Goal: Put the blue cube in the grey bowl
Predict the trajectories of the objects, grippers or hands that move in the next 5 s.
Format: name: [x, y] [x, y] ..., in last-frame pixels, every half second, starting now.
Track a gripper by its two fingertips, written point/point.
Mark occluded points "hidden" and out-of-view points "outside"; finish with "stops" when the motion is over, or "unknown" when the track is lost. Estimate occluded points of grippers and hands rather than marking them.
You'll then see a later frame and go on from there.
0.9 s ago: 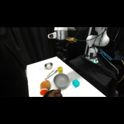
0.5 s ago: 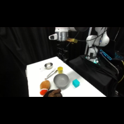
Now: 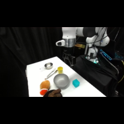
blue cube: [76, 83] [76, 83] [76, 83] [76, 83] [76, 83] [76, 83] [76, 83] [77, 83] [78, 81] [76, 77] [70, 73]
black gripper: [65, 62]/[71, 67] [69, 69]/[75, 74] [71, 73]/[77, 79] [73, 76]/[78, 82] [73, 77]/[78, 84] [75, 79]/[80, 86] [74, 80]/[79, 87] [75, 81]/[78, 85] [77, 79]/[80, 84] [74, 75]/[78, 79] [68, 71]/[71, 76]

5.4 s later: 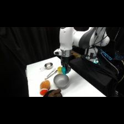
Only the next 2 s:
blue cube: [65, 71] [63, 73] [61, 75] [61, 78] [62, 81]
black gripper: [64, 69]/[66, 73] [61, 71]/[64, 75] [60, 74]/[62, 78] [59, 74]/[61, 79] [58, 72]/[60, 78]

